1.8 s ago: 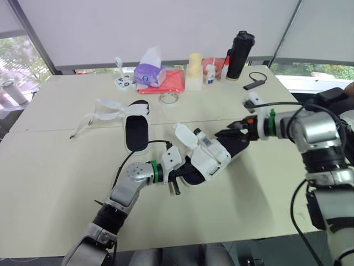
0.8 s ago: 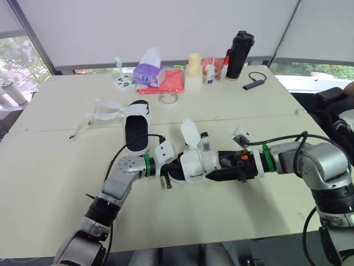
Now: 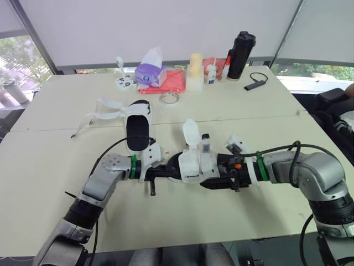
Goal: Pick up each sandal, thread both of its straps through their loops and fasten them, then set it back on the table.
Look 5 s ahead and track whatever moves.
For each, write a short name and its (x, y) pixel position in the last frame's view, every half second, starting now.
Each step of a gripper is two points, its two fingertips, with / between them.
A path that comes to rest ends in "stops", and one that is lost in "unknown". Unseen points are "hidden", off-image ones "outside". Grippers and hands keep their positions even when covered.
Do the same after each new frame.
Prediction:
left gripper: (182, 172)/(182, 175) (184, 165)/(184, 169) (185, 159)/(185, 162) (184, 164)/(184, 167) stops
right gripper: (200, 184)/(213, 167) (198, 183)/(212, 166) (196, 182)/(211, 166) (205, 181)/(216, 165) (204, 165)/(212, 154) (202, 144)/(205, 140) (200, 140)/(205, 137) (203, 140)/(217, 132) (203, 121)/(215, 115) (186, 134)/(195, 130) (170, 136)/(175, 135)

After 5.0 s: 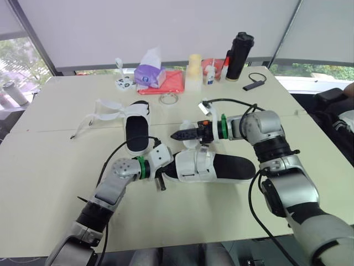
right gripper: (170, 136)/(175, 135) (169, 116)/(173, 116) (169, 111)/(175, 116) (170, 109)/(174, 112) (173, 135)/(177, 134) (172, 163)/(175, 163) (167, 182)/(170, 187) (178, 199)/(177, 193) (198, 207)/(189, 183) (210, 201)/(204, 174) (209, 200)/(207, 180)

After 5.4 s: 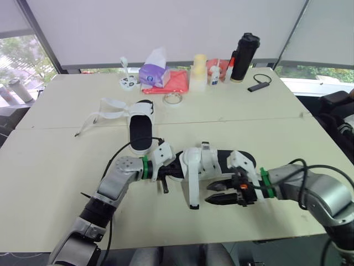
right gripper: (205, 200)/(206, 188) (191, 198)/(194, 189) (184, 192)/(187, 187) (183, 187)/(186, 185) (187, 174)/(189, 172) (191, 157)/(194, 155) (186, 156)/(189, 154) (182, 155)/(185, 153) (183, 156)/(185, 153) (185, 158)/(187, 156) (185, 163)/(189, 159)

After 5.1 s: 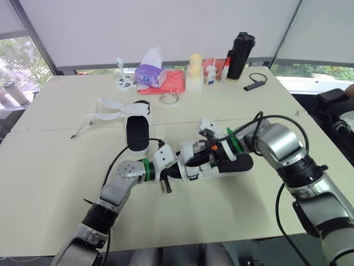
right gripper: (185, 165)/(189, 160) (194, 172)/(197, 159) (203, 180)/(205, 158) (198, 190)/(203, 170) (192, 197)/(199, 179) (186, 198)/(194, 180) (183, 198)/(192, 180) (184, 191)/(190, 183) (191, 202)/(193, 198) (196, 216)/(197, 212) (197, 197)/(198, 193)

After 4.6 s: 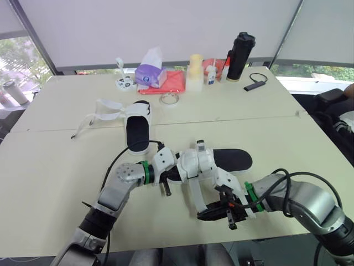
white sandal with black insole: (209, 165) (209, 164) (209, 163) (209, 163) (208, 163) (207, 163) (207, 163) (206, 162) (206, 163) (204, 164) (209, 152)
left gripper: (189, 168)/(189, 172) (190, 168)/(190, 171) (191, 167)/(191, 171) (191, 167)/(191, 171) (191, 167)/(191, 171) (190, 167)/(190, 171) (183, 163)/(183, 166) (177, 158)/(176, 161) (165, 155)/(165, 157) (163, 153)/(162, 155) (161, 152)/(160, 155)
right gripper: (197, 217)/(198, 213) (197, 192)/(198, 188) (192, 170)/(192, 166) (187, 167)/(189, 155) (183, 164)/(187, 146) (180, 158)/(189, 141) (196, 155)/(201, 133) (211, 151)/(214, 125) (206, 167)/(204, 142) (190, 165)/(187, 154) (192, 150)/(190, 141)

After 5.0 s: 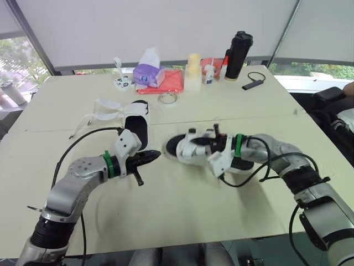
white sandal with black insole: (209, 152) (237, 124) (242, 127) (242, 128) (243, 128) (246, 128) stops
white sandal with black insole: (136, 126) (136, 126) (136, 126) (136, 126) (136, 126) (136, 126) (136, 126) (136, 126) (136, 126) (140, 129) (152, 138)
left gripper: (161, 152)/(160, 155) (165, 152)/(165, 154) (168, 150)/(168, 152) (165, 146)/(165, 148) (162, 142)/(162, 144) (130, 108)/(137, 118) (125, 103)/(137, 117) (128, 103)/(141, 115) (129, 103)/(141, 112) (139, 109)/(146, 115) (160, 120)/(161, 125)
right gripper: (192, 150)/(190, 141) (223, 111)/(230, 103) (232, 115)/(240, 106) (220, 132)/(229, 117) (207, 150)/(218, 128) (191, 159)/(200, 140) (185, 160)/(195, 143) (184, 160)/(195, 142) (184, 159)/(195, 142) (186, 155)/(198, 139) (192, 149)/(206, 133)

